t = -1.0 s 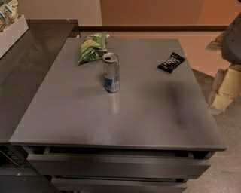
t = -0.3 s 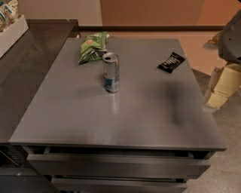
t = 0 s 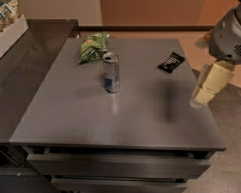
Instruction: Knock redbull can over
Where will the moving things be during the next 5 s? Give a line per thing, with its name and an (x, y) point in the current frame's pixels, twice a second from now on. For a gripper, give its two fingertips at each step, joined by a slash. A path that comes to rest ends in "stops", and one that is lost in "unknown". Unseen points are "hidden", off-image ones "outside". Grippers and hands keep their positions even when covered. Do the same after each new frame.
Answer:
silver and blue Red Bull can: (111, 73) (111, 73) (111, 73) (111, 73) (111, 73) (111, 73) (111, 73) (111, 73) (111, 73) (114, 70) (119, 68)
robot gripper with beige fingers: (195, 104)/(197, 44) (171, 99)/(178, 43) (147, 95)/(157, 44) (131, 89)/(143, 43) (118, 85)/(131, 41) (109, 83)/(122, 41) (105, 85)/(117, 45) (104, 85)/(114, 50) (105, 77)/(111, 59) (109, 72)/(114, 56) (114, 70)/(118, 55)

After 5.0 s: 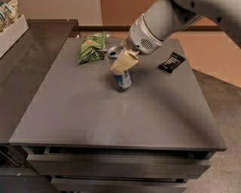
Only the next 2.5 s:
silver and blue Red Bull can: (119, 68) (128, 72) (133, 77) (130, 81) (125, 85) (122, 90)
robot gripper with beige fingers: (114, 70)/(118, 55) (123, 78)/(124, 62) (129, 86)/(129, 68) (127, 90)/(126, 73) (122, 95)/(121, 78) (121, 106)/(117, 73)

